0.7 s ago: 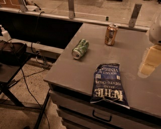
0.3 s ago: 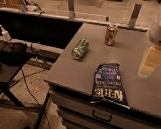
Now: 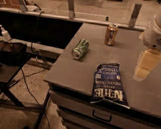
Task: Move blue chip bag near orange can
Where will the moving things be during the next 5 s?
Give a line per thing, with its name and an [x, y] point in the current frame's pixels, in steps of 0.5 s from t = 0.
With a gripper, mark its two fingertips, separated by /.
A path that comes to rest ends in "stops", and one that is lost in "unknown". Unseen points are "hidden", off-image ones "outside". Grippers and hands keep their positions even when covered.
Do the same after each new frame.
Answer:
blue chip bag: [109, 85] [109, 85] [108, 86] [107, 87] [106, 87] [107, 87] [107, 85] [108, 79] [117, 67] [124, 58] [126, 53]
robot gripper: [137, 79]/[140, 38] [126, 88]/[127, 49] [119, 92]/[120, 59] [114, 93]/[115, 69] [108, 95]/[109, 79] [108, 95]/[109, 85] [108, 92]/[108, 86] [109, 85]/[110, 79] [118, 73]/[118, 68] [125, 64]/[126, 60] [127, 59]/[128, 55]

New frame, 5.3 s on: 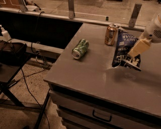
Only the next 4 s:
blue chip bag: [127, 50] [129, 50] [127, 52] [124, 54] [123, 55] [122, 55] [121, 55] stops
robot gripper: [129, 56]/[129, 52] [130, 56]/[130, 52] [128, 58]/[129, 54] [125, 60]/[126, 56] [124, 60]/[124, 56] [122, 61]/[123, 57] [121, 62]/[125, 52] [120, 64]/[129, 45] [122, 62]/[132, 40]

